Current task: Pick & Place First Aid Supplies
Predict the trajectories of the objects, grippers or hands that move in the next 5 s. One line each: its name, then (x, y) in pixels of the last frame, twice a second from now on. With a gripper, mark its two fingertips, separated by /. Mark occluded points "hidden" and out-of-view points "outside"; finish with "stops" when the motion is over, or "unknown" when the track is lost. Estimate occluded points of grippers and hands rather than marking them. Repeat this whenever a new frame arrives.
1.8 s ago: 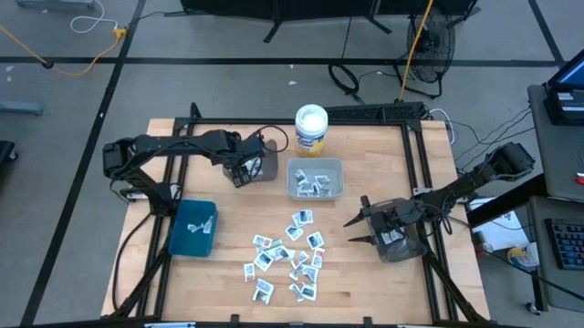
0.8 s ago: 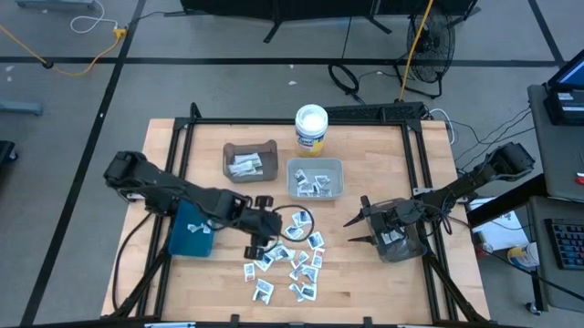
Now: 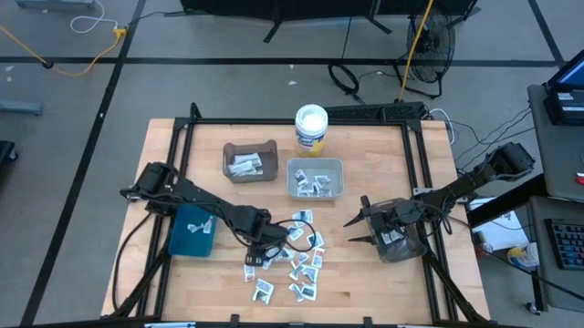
square white and blue packet: (264, 261) (262, 255) hidden hidden hidden (258, 242) stops
robot's left gripper: (262, 233)/(260, 249) (257, 232)/(256, 244) (256, 229)/(255, 239) (255, 227)/(254, 233) (254, 224)/(254, 229) (227, 212)/(228, 217) (201, 213)/(204, 218) (188, 228)/(191, 232) (179, 225)/(183, 233) (184, 221)/(192, 234) (217, 206)/(225, 219)

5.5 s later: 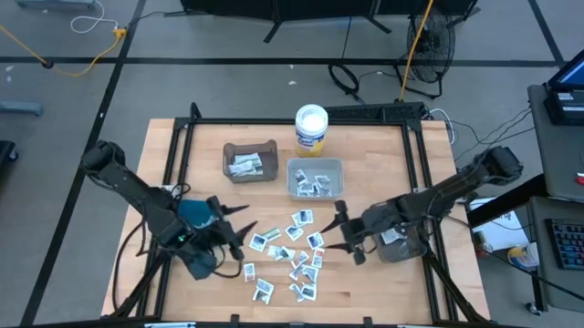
robot's left gripper: (251, 204)/(258, 220) (261, 215)/(265, 232) (263, 210)/(267, 227) (269, 210)/(272, 227) stops
robot's right gripper: (326, 247)/(321, 233) (310, 248)/(306, 236) (313, 244)/(310, 233) (315, 245)/(311, 234) (323, 242)/(320, 231) (337, 239)/(335, 228) (344, 236)/(343, 227) (344, 234)/(343, 229) (344, 230)/(344, 227) (352, 224)/(352, 222) (379, 213)/(380, 211)

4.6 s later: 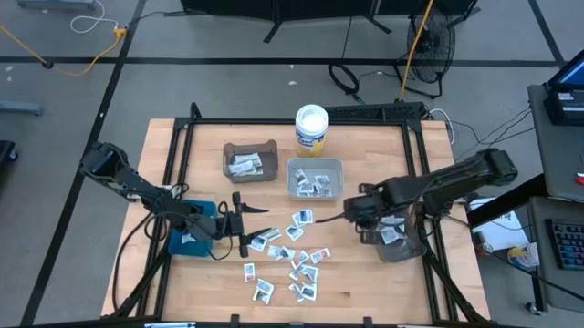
robot's right gripper: (358, 222)/(357, 220) (382, 213)/(382, 210) (393, 216)/(393, 214) (388, 219)/(390, 214) (386, 222)/(389, 211) (357, 231)/(356, 220) (327, 248)/(323, 236) (323, 255)/(318, 244) (325, 259)/(321, 247) (324, 266)/(320, 255) (324, 261)/(321, 251)

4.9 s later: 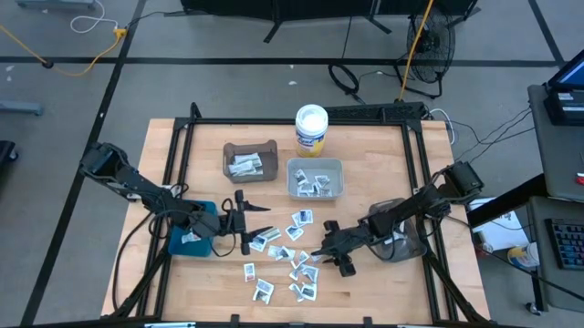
white packet with red print: (319, 254) (318, 252) (318, 252) (318, 252) (318, 252) (318, 252) (316, 250) (300, 246) (276, 245) (273, 258) (275, 266)
robot's left gripper: (271, 210)/(273, 226) (271, 210)/(273, 226) (271, 210)/(273, 226) (271, 210)/(273, 226) (271, 210)/(273, 226) (271, 210)/(273, 226) (271, 210)/(273, 226) (271, 210)/(273, 226) (271, 210)/(273, 226) (271, 210)/(273, 226) (273, 221)/(272, 238)
robot's right gripper: (324, 261)/(322, 251) (322, 264)/(318, 253) (324, 261)/(320, 248) (325, 255)/(323, 247) (325, 253)/(324, 249) (323, 252)/(322, 251) (321, 251)/(321, 251) (304, 247)/(304, 247) (279, 246)/(279, 246) (274, 257)/(272, 254) (291, 261)/(285, 248)

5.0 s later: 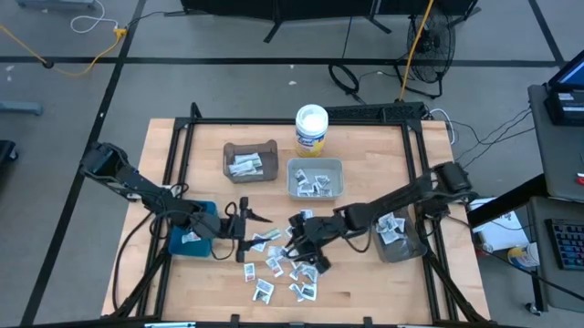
robot's left gripper: (273, 221)/(272, 238) (272, 217)/(272, 232) (266, 222)/(265, 238) (259, 226)/(258, 241) (257, 232)/(255, 247) (262, 229)/(259, 244) (274, 224)/(274, 238) (269, 225)/(269, 239) (264, 226)/(265, 240) (266, 229)/(266, 235) (266, 229)/(266, 234)
robot's right gripper: (291, 261)/(285, 248) (331, 243)/(326, 231) (349, 230)/(345, 218) (353, 219)/(350, 206) stops

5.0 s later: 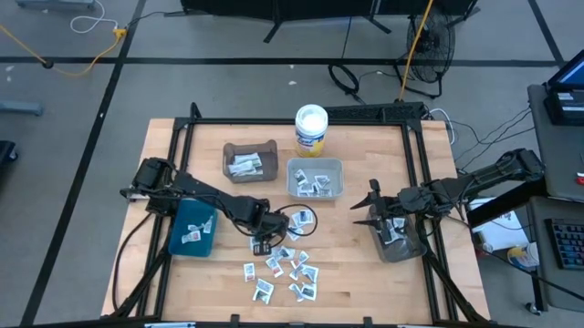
robot's left gripper: (266, 229)/(266, 234) (265, 210)/(265, 212) (255, 174)/(255, 174) (247, 161)/(247, 164) (242, 158)/(243, 167) (247, 165)/(248, 175) (249, 205)/(249, 213) (260, 222)/(260, 230) (254, 220)/(254, 226) (250, 213)/(251, 219) (250, 213)/(251, 219)
robot's right gripper: (353, 222)/(351, 210) (353, 222)/(351, 210) (353, 222)/(351, 210) (353, 222)/(351, 210) (353, 222)/(351, 210) (347, 225)/(344, 213) (338, 235)/(334, 222) (323, 249)/(317, 237) (304, 251)/(299, 239) (301, 228)/(300, 217) (299, 227)/(299, 216)

